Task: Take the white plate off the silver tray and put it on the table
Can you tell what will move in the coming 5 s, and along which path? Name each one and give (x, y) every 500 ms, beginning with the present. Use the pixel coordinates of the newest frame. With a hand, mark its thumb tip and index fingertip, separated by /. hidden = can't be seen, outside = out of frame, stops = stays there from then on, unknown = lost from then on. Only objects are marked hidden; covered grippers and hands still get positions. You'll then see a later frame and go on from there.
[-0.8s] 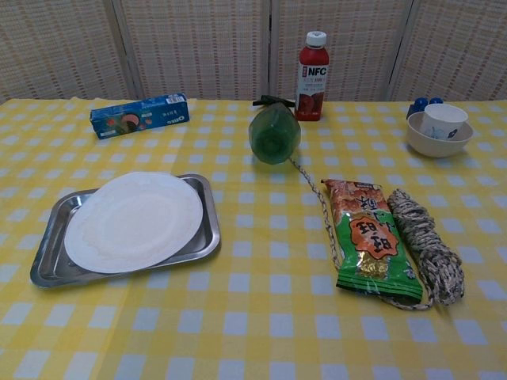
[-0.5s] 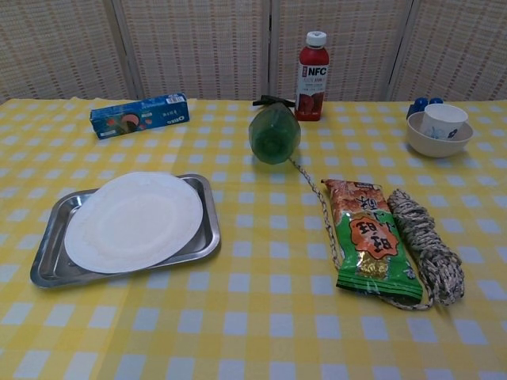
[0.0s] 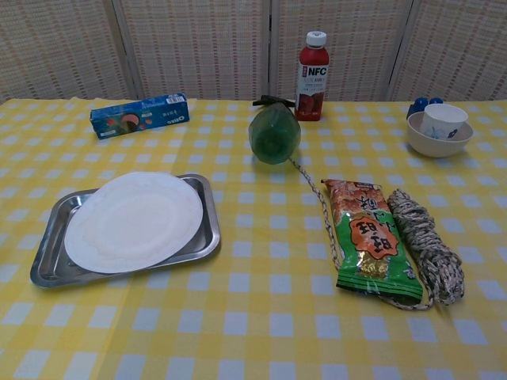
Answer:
white plate: (134, 222) (134, 222) (134, 222) (134, 222) (134, 222) (134, 222) (135, 221) (139, 219) (143, 215) (146, 206) (147, 202)
robot hand: outside (13, 214)/(42, 168) (36, 247)/(67, 211) (48, 256)/(78, 220) (58, 264)/(87, 229) (65, 267)/(94, 233) (76, 264)/(103, 232) (85, 258)/(108, 225) (90, 250)/(107, 217) (93, 234)/(104, 217) (95, 222)/(100, 217)

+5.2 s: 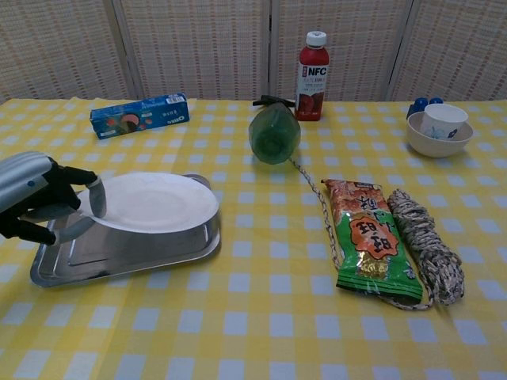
white plate: (147, 203) (144, 194) (141, 174) (133, 141) (138, 117) (148, 115) (138, 119) (125, 126) (118, 138) (104, 142) (90, 153)
robot hand: (94, 219)/(100, 216) (86, 186)/(92, 182) (79, 155)/(85, 151) (76, 123)/(80, 120) (89, 99)/(91, 95) (108, 94)/(111, 91) (106, 99)/(108, 96) (91, 114)/(102, 86) (74, 132)/(86, 83) (52, 139)/(66, 90) (23, 143)/(37, 94)

